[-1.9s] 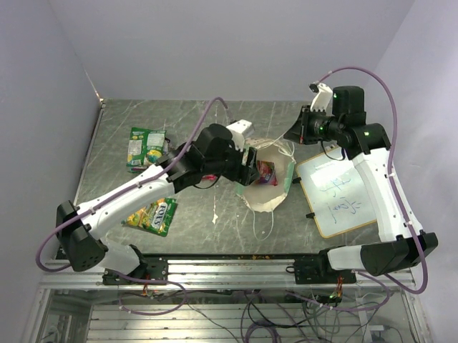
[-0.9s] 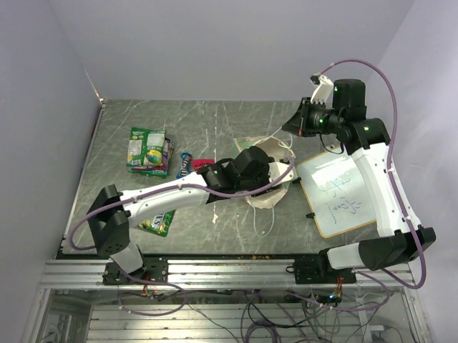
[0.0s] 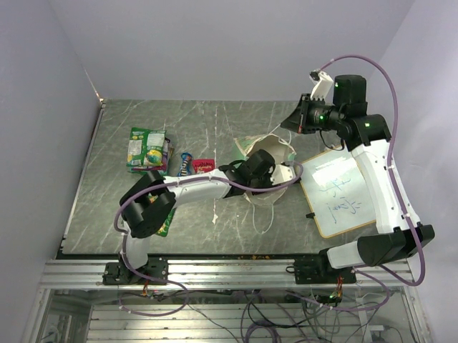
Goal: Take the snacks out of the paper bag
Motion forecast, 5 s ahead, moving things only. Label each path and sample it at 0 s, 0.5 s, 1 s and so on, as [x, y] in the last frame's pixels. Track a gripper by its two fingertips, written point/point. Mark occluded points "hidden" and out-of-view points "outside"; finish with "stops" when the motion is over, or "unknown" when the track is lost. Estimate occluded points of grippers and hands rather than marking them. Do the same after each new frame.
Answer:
green paper bag: [266, 169] [266, 167] [266, 159] [265, 160] [264, 161] [271, 160] [265, 176] [266, 174] [266, 167] stops
robot's left gripper: [261, 171]/[264, 185] [258, 170]/[261, 181] [257, 165]/[257, 165] [259, 156]/[259, 156] [261, 167]/[266, 178] [261, 169]/[268, 182] [269, 171]/[277, 183] [257, 183]/[263, 191] [253, 178]/[256, 181] [253, 180]/[257, 186] [249, 177]/[260, 197]
robot's right gripper: [282, 124]/[283, 124] [281, 123]/[282, 123] [281, 120]/[281, 120] [279, 120]/[280, 120] [276, 119]/[276, 119] [277, 104]/[277, 104] [273, 118]/[274, 118] [279, 120]/[279, 120] [284, 117]/[284, 117] stops

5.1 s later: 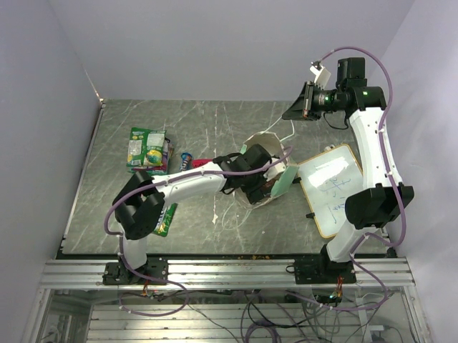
green paper bag: [266, 169] [267, 167] [267, 167] [266, 167] [266, 161] [264, 162] [263, 164] [263, 166] [264, 164] [268, 153] [267, 147]
purple Fox's candy packet: [263, 185] hidden [266, 177] [271, 159] [264, 140] [180, 135] [141, 207] [142, 211] stops
robot's left gripper: [250, 177]/[260, 198] [252, 177]/[258, 189] [256, 176]/[256, 177] [256, 162]/[257, 163] [251, 142]/[252, 143] [177, 155]/[178, 154] [144, 199]/[144, 198] [143, 208]/[144, 208] [147, 212]/[155, 205] [156, 198]/[174, 182] [169, 178]/[190, 163]
robot's right gripper: [283, 117]/[284, 117] [283, 116]/[283, 116] [282, 116]/[283, 116] [282, 117]/[282, 117] [283, 113]/[283, 113] [281, 114]/[281, 114] [279, 118]/[279, 118] [277, 119]/[277, 119] [276, 119]/[276, 119] [283, 113]/[284, 113] [283, 105]/[283, 105]

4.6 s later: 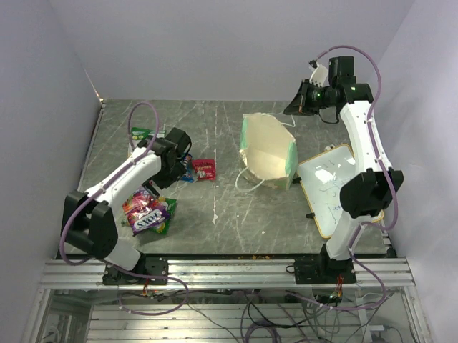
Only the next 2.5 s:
green paper bag: [268, 152] [266, 147] [264, 142] [269, 141] stops
robot's left gripper: [158, 196]/[175, 180] [170, 176]/[191, 161] [181, 164]/[201, 150] [188, 142]/[210, 134] [187, 113]/[210, 109] [139, 108]/[168, 106]
robot's right gripper: [286, 112]/[286, 112] [280, 104]/[280, 105] [261, 110]/[261, 111] [283, 94]/[287, 96] [291, 90]/[309, 94] [317, 114]/[342, 110]

